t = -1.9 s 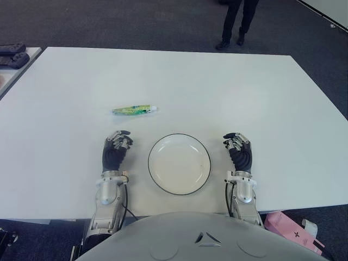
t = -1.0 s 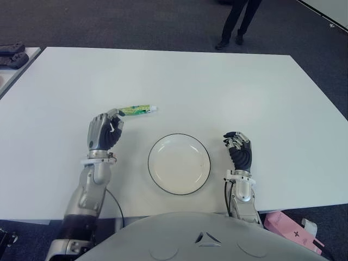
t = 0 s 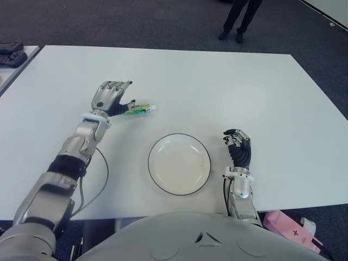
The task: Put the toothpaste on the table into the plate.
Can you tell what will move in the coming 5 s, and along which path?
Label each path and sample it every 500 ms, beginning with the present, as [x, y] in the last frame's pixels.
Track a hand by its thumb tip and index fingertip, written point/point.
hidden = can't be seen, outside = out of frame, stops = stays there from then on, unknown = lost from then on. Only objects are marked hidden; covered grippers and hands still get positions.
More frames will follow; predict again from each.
green toothpaste tube: [135, 110] [135, 110] [135, 110] [137, 113] [137, 113] [137, 113] [137, 111] [134, 109] [130, 109] [129, 111] [126, 112]
left robot hand: [134, 101]/[132, 82] [149, 106]/[144, 89] [144, 114]/[146, 99] [146, 119]/[150, 107] [147, 118]/[151, 107] [149, 117]/[151, 107] [149, 116]/[151, 106] [148, 113]/[150, 105] [146, 109]/[149, 103] [145, 108]/[148, 102] [141, 108]/[144, 101]

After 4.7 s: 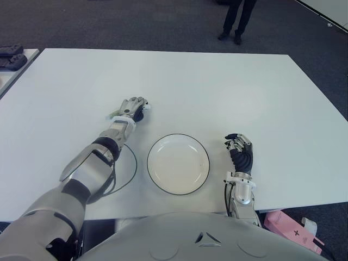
green toothpaste tube: [129, 111] [125, 113] [120, 114] [117, 113] [120, 105] [135, 99] [148, 114] [160, 129] [171, 144] [172, 157] [170, 157]
left robot hand: [145, 108]/[147, 102] [139, 107]/[142, 101] [134, 106]/[137, 99] [129, 104]/[133, 96] [131, 95]/[136, 85] [146, 93]/[155, 81] [160, 113]/[171, 103] [174, 133]/[187, 125] [186, 152]/[200, 147] [186, 167]/[200, 162] [184, 166]/[198, 160]

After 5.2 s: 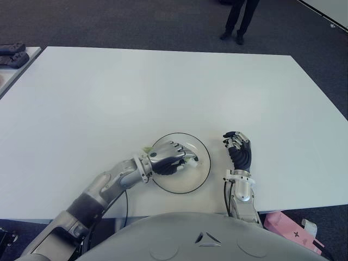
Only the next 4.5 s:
left robot hand: [184, 166]/[197, 159] [189, 170]/[195, 156] [191, 177]/[198, 148] [189, 175]/[196, 145] [180, 148]/[181, 118] [167, 122]/[161, 93] [150, 104]/[134, 75] [125, 93]/[102, 73] [102, 95]/[78, 84] [106, 110]/[91, 98]

